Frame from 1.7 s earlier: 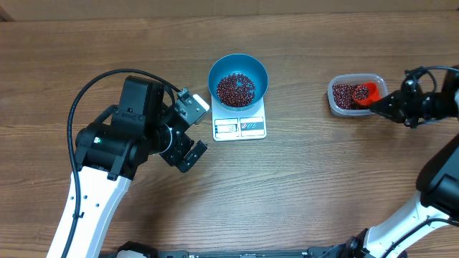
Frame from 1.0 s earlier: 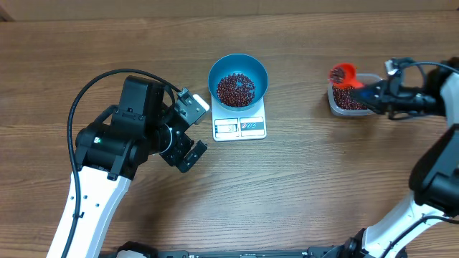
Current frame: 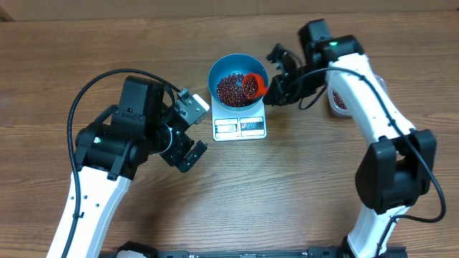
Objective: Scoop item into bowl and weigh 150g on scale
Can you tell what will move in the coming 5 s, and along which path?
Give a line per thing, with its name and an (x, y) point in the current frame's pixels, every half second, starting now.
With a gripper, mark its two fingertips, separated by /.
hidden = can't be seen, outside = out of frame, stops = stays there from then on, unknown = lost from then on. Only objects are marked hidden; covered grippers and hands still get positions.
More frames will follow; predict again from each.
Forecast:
red measuring scoop: (255, 87) (247, 78) hidden hidden hidden hidden hidden hidden hidden (363, 92) (371, 93)
robot's right gripper: (265, 101)/(265, 101) (256, 96)/(256, 96) (260, 85)/(260, 85) (265, 92)/(265, 92) (351, 88)/(351, 88) (368, 102)/(368, 102) (371, 104)/(371, 104) (361, 107)/(361, 107) (348, 109)/(348, 109) (357, 108)/(357, 108) (374, 105)/(374, 105)

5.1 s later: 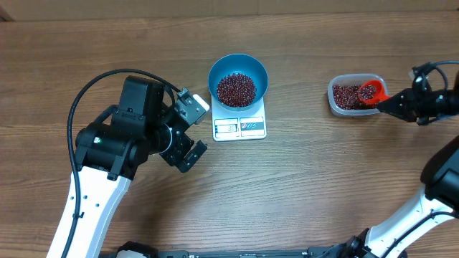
red measuring scoop: (374, 93) (359, 83) (288, 71) (254, 72) (242, 72) hidden hidden (366, 63) hidden hidden hidden
robot's right gripper: (379, 107)/(379, 107) (363, 98)/(363, 98) (299, 87)/(299, 87) (262, 87)/(262, 87) (258, 84)/(258, 84) (265, 68)/(265, 68) (349, 87)/(349, 87) (367, 100)/(367, 100) (361, 106)/(361, 106) (348, 108)/(348, 108) (359, 106)/(359, 106)

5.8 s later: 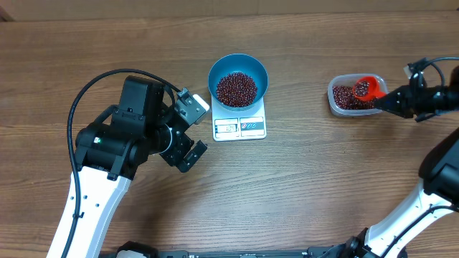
red measuring scoop: (369, 90) (319, 72) (270, 70) (246, 75) hidden hidden hidden (371, 74) hidden (346, 97) (354, 96)
robot's right gripper: (375, 104)/(375, 104) (328, 88)/(328, 88) (280, 86)/(280, 86) (258, 89)/(258, 89) (260, 86)/(260, 86) (268, 70)/(268, 70) (344, 80)/(344, 80) (368, 106)/(368, 106) (354, 111)/(354, 111) (340, 111)/(340, 111) (357, 108)/(357, 108)

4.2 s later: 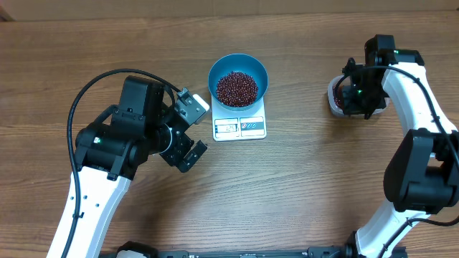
red measuring scoop: hidden (346, 97) (358, 95) (357, 93) (320, 75) (271, 61) (249, 65) (247, 66) stops
robot's right gripper: (346, 112)/(346, 112) (347, 110)/(347, 110) (362, 109)/(362, 109) (364, 109)/(364, 109) (334, 89)/(334, 89) (270, 80)/(270, 80) (259, 81)/(259, 81) (261, 79)/(261, 79) (256, 87)/(256, 87) stops

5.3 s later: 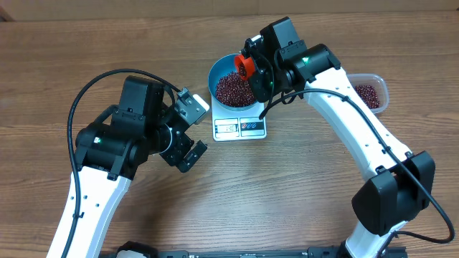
red measuring scoop: (245, 67) (250, 63) (248, 64) (248, 65) (247, 66) (246, 68) (247, 69) hidden (325, 53) hidden hidden
robot's right gripper: (256, 86)/(256, 86) (262, 82)/(262, 82) (261, 82)/(261, 82) (260, 83)/(260, 83) (260, 83)/(260, 83) (259, 84)/(259, 84) (262, 82)/(262, 82) (263, 80)/(263, 80) (289, 65)/(289, 65) (363, 93)/(363, 93) (350, 108)/(350, 108)

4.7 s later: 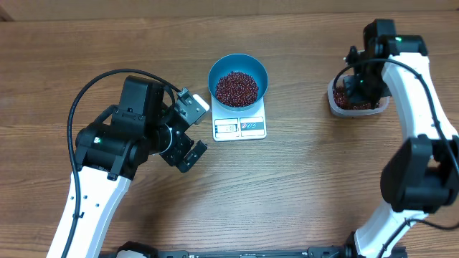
red measuring scoop: hidden hidden (352, 98) (359, 96) (315, 85) (271, 74) (254, 67) (254, 62) stops
robot's right gripper: (355, 102)/(355, 102) (346, 108)/(346, 108) (357, 111)/(357, 111) (374, 110)/(374, 110) (353, 95)/(353, 95) (278, 89)/(278, 89) (264, 85)/(264, 85) (267, 80)/(267, 80) stops

